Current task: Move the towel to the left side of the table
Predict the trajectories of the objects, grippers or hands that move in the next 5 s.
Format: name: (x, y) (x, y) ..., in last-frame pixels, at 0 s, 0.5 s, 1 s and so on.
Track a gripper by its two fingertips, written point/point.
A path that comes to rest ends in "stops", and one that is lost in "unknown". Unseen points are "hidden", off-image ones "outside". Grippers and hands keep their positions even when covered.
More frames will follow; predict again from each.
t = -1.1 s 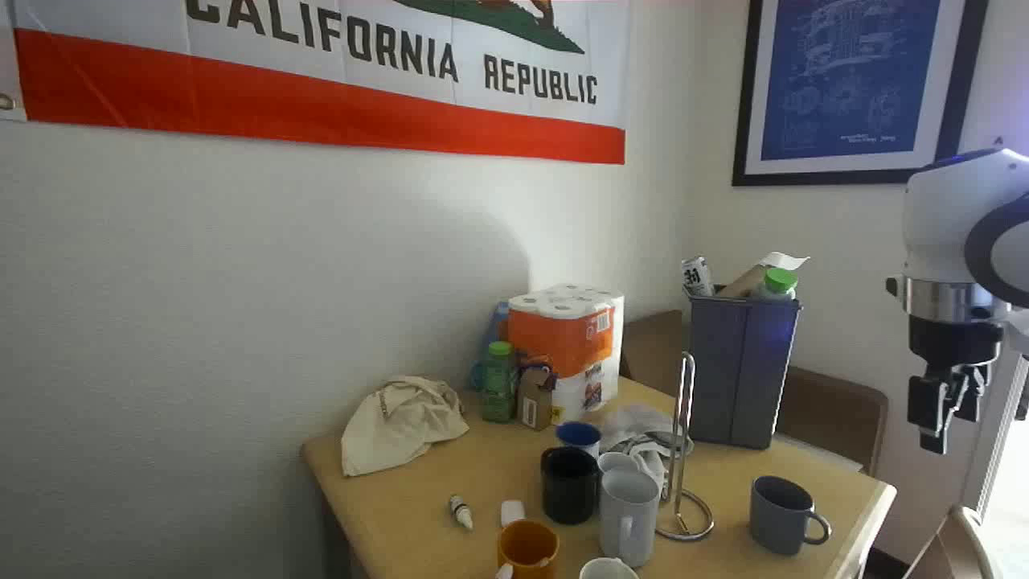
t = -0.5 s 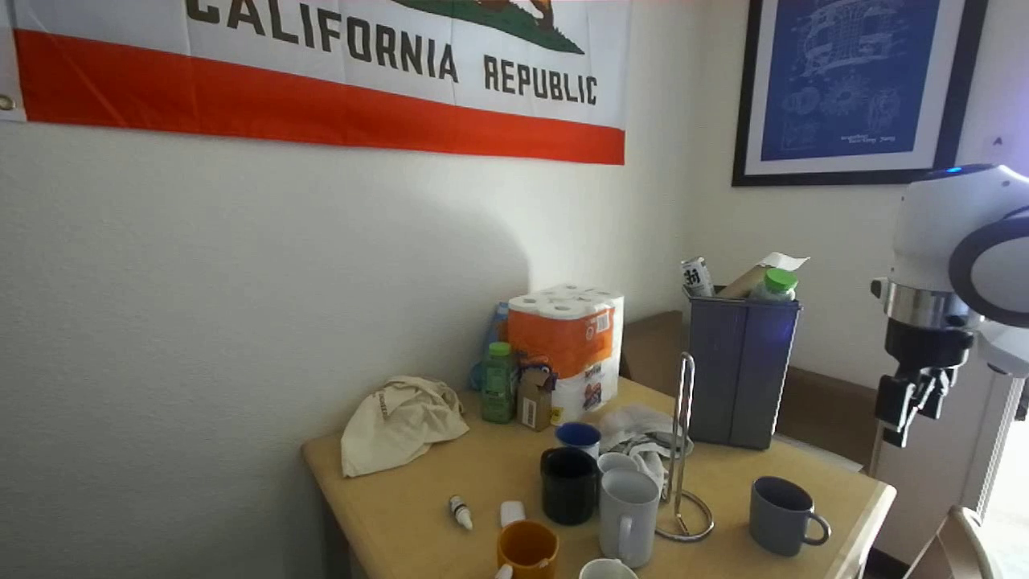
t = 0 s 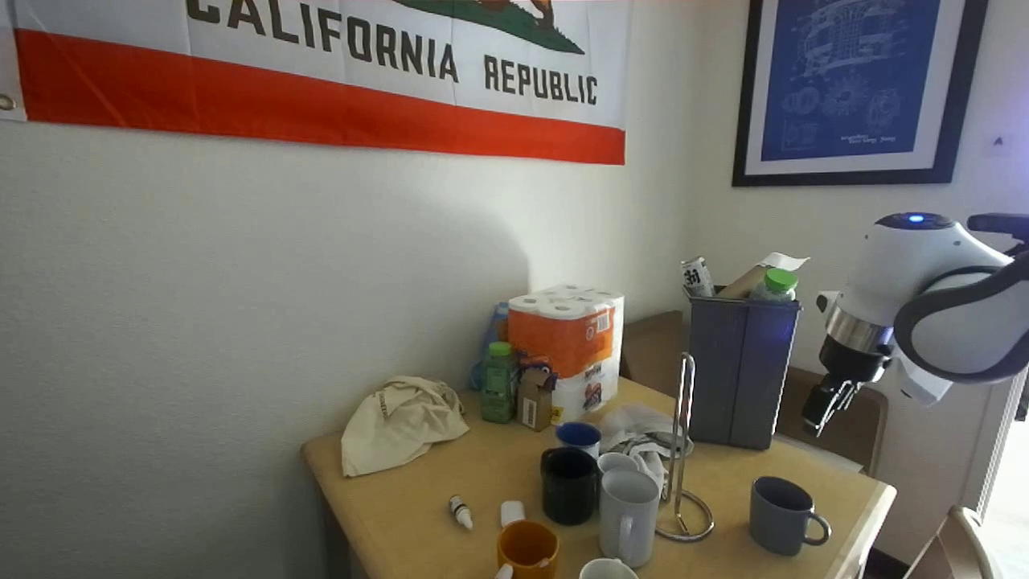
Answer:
white towel with dark stripes: (638, 447) (638, 447) (638, 447) (638, 447) (638, 447) (638, 447) (638, 447) (636, 447) (644, 431) (636, 406) (621, 378)
gripper: (833, 405)/(809, 431) (796, 390)/(775, 416) (788, 392)/(767, 418) (730, 411)/(710, 435) (696, 416)/(678, 439) (671, 420)/(653, 436) (660, 430)/(653, 436) (648, 434)/(647, 435) (664, 403)/(662, 404) (680, 389)/(679, 390) (683, 333)/(682, 335)

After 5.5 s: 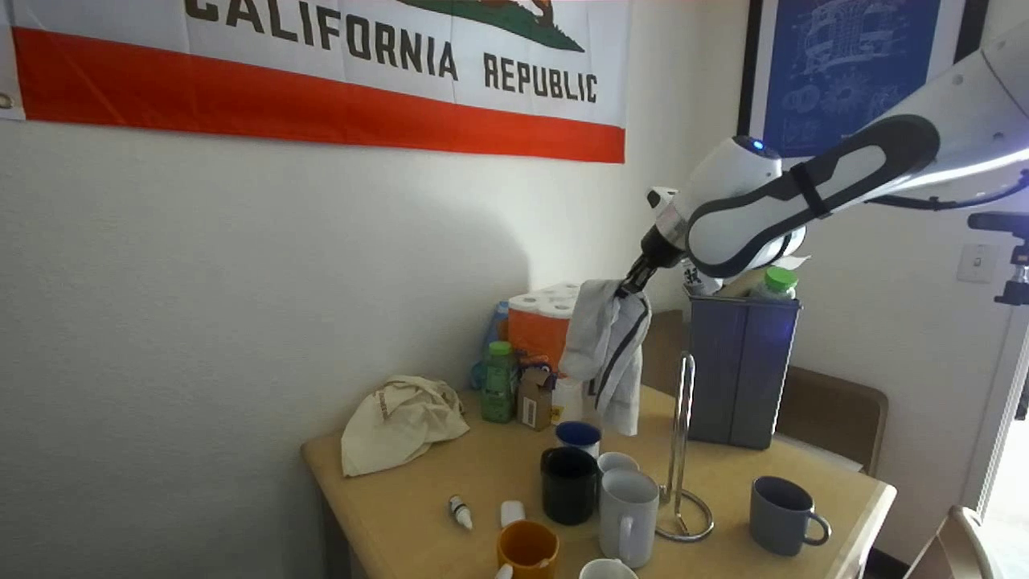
white towel with dark stripes: (606, 349) (528, 344) (480, 361) (477, 413) (482, 451) (484, 480) (476, 515) stops
gripper: (620, 292)/(619, 294) (546, 280)/(544, 283) (491, 267)/(489, 269) (491, 338)/(491, 340) (494, 379)/(493, 381) (498, 393)/(498, 400) (506, 369)/(504, 393) (516, 324)/(511, 350) (532, 281)/(526, 300) (561, 265)/(559, 280) (583, 268)/(584, 281)

